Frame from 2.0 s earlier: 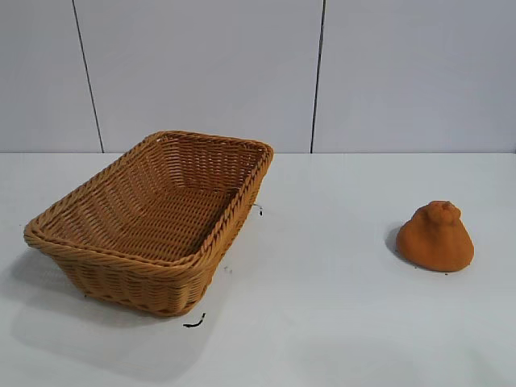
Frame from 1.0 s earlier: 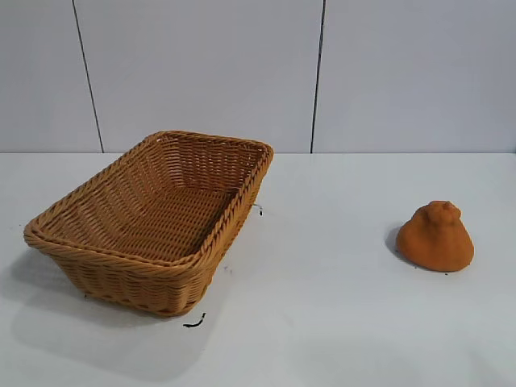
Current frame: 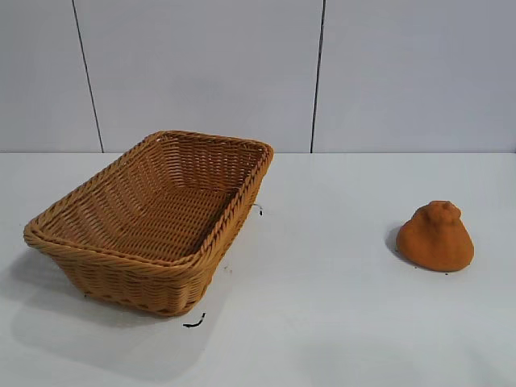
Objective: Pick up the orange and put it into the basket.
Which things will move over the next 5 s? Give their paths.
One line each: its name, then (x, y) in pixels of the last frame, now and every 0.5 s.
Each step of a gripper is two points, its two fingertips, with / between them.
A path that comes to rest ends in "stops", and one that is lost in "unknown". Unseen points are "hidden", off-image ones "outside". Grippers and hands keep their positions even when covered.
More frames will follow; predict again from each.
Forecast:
brown wicker basket: (150, 221) (150, 221) (150, 221) (150, 221) (150, 221) (150, 221) (150, 221) (156, 222) (173, 166) (180, 162) (214, 200)
left gripper: outside outside (71, 132)/(0, 189) (84, 171)/(2, 239) (103, 192)/(23, 271) (130, 236)/(56, 316) (126, 261)/(75, 329) (112, 279)/(97, 302) (104, 202)/(95, 219) (77, 177)/(63, 186) (109, 202)/(88, 199)

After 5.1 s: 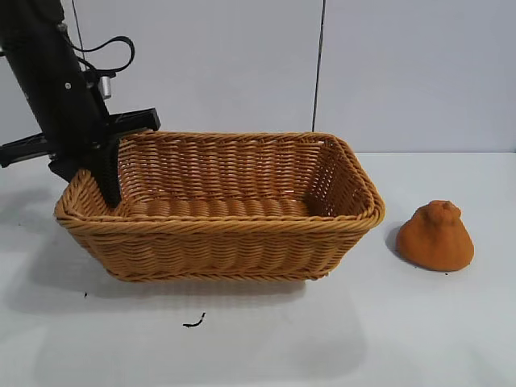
brown wicker basket: (219, 206) (217, 224) (213, 233) stops
left gripper: (114, 206)/(92, 202) (124, 205)/(85, 208) (140, 179)/(66, 194) (102, 120)/(14, 123) outside outside outside outside outside outside outside

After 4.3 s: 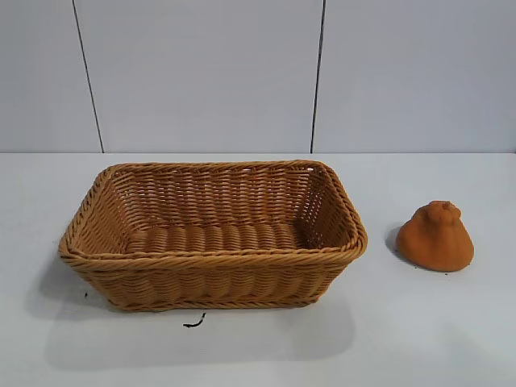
knobbed orange fruit: (435, 238) (435, 238) (435, 238) (435, 238) (436, 229) (454, 177) (409, 94) (276, 128) (223, 211) (228, 232) (231, 235)
right gripper: outside outside outside (422, 213)/(497, 221) (428, 237)/(466, 237) (450, 190)/(475, 183) (403, 110)/(431, 100) (272, 146)/(296, 134) (220, 229)/(241, 218) (191, 183)/(254, 176) (235, 111)/(310, 106)

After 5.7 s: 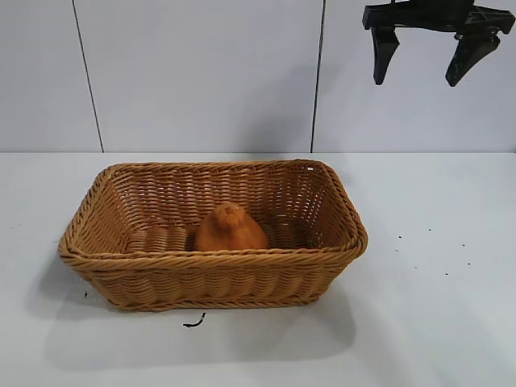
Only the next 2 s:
right gripper: (378, 84)/(451, 85) (427, 123)/(509, 119) outside outside outside

